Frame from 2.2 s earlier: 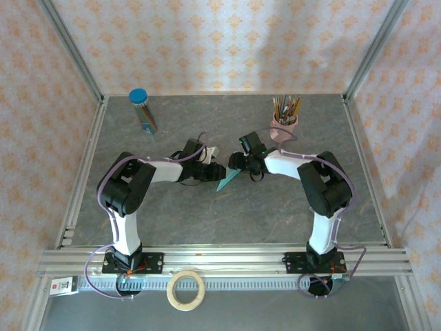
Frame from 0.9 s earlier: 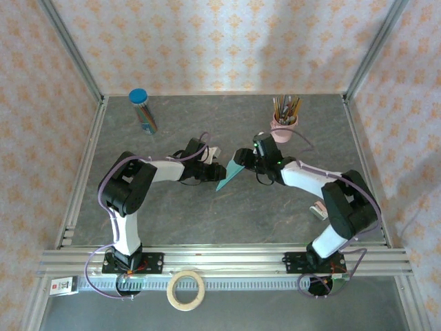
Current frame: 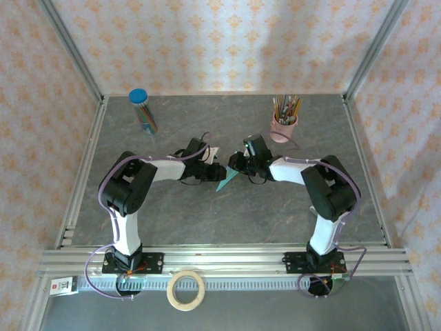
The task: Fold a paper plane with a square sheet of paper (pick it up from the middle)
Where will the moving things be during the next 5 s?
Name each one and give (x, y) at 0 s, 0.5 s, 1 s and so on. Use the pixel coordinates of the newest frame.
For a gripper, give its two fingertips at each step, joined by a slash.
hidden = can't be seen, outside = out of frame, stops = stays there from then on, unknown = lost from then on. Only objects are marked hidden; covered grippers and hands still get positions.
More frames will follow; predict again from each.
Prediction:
robot's left gripper: (222, 177)/(226, 177) (222, 177)/(226, 177) (222, 178)/(225, 178) (222, 178)/(224, 178) (218, 174)/(223, 175) (226, 172)/(227, 172) (228, 178)/(228, 178) (229, 179)/(229, 179) (228, 180)/(228, 180) (227, 185)/(227, 185) (227, 186)/(227, 186)

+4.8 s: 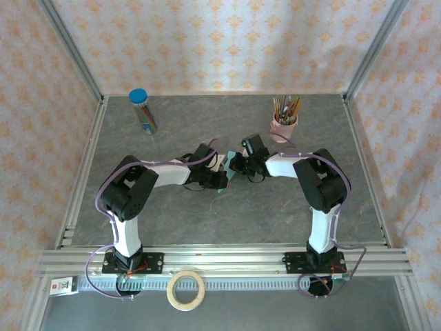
robot's left gripper: (227, 185)/(227, 185) (226, 188)/(226, 188) (225, 192)/(225, 192) (227, 179)/(227, 179) (226, 179)/(226, 179) (225, 181)/(225, 181) (225, 181)/(225, 181) (230, 167)/(230, 167) (227, 168)/(227, 168) stops
robot's right gripper: (231, 167)/(232, 167) (231, 167)/(232, 167) (231, 167)/(232, 167) (231, 166)/(232, 166) (230, 165)/(231, 166) (234, 155)/(236, 156) (235, 156)/(237, 156) (235, 156)/(236, 156) (235, 154)/(237, 155) (234, 160)/(234, 160) (238, 157)/(238, 157)

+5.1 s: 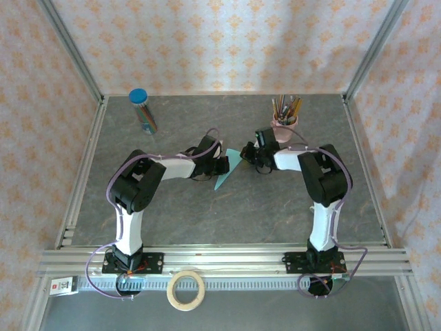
light blue folded paper: (229, 165) (229, 165) (227, 166) (227, 166) (226, 167) (225, 168) (225, 165) (208, 156) (209, 169) (215, 173) (216, 173)
robot's left gripper: (226, 169)/(226, 169) (226, 169)/(226, 169) (224, 168)/(225, 167) (202, 156)/(212, 154) (183, 155)/(203, 150) (180, 156)/(201, 151) (177, 155)/(198, 149) (163, 151)/(182, 141) (167, 157)/(184, 147) (187, 168)/(199, 161) (198, 172)/(207, 168)
robot's right gripper: (242, 154)/(243, 155) (249, 149)/(249, 149) (245, 145)/(246, 146) (237, 151)/(246, 155) (226, 160)/(241, 167) (230, 171)/(237, 174) (234, 171)/(234, 172) (215, 154)/(215, 154) (216, 172)/(216, 172) (224, 176)/(224, 176) (225, 176)/(225, 176)

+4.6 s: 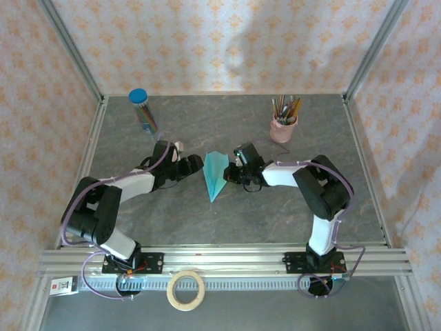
light blue folded paper: (216, 173) (217, 173) (216, 172) (215, 171) (213, 170) (211, 171) (211, 171) (211, 172) (212, 172) (214, 164) (218, 150)
robot's left gripper: (190, 170)/(202, 164) (199, 172)/(208, 168) (205, 169)/(206, 169) (201, 170)/(201, 170) (199, 167)/(199, 167) (199, 167)/(199, 167) (199, 167)/(199, 167) (190, 167)/(197, 162) (172, 166)/(185, 157) (163, 166)/(181, 155) (161, 169)/(180, 157)
robot's right gripper: (225, 176)/(225, 176) (225, 176)/(225, 176) (225, 176)/(226, 176) (226, 176)/(226, 176) (217, 161)/(226, 163) (205, 174)/(217, 175) (205, 178)/(215, 179) (209, 178)/(213, 178) (210, 179)/(215, 179) (214, 173)/(215, 173) (223, 148)/(223, 148)

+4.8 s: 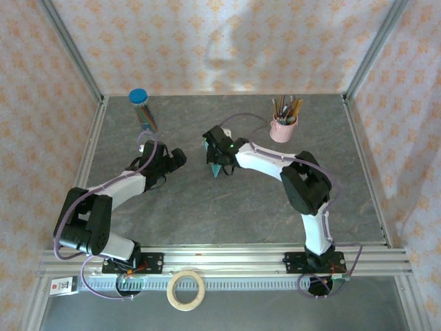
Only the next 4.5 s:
light blue folded paper: (216, 152) (220, 147) (223, 142) (225, 138) (227, 134) stops
robot's left gripper: (162, 168)/(180, 157) (161, 169)/(180, 158) (161, 170)/(180, 159) (161, 171)/(180, 160) (161, 170)/(180, 159) (157, 149)/(176, 137) (130, 141)/(152, 128) (112, 170)/(134, 157) (117, 158)/(140, 150) (124, 154)/(147, 149)
robot's right gripper: (216, 157)/(217, 157) (226, 147)/(227, 147) (225, 147)/(228, 147) (224, 146)/(230, 145) (224, 142)/(233, 141) (225, 137)/(236, 136) (251, 121)/(276, 125) (312, 146)/(334, 161) (304, 148)/(327, 157) (303, 149)/(326, 157)

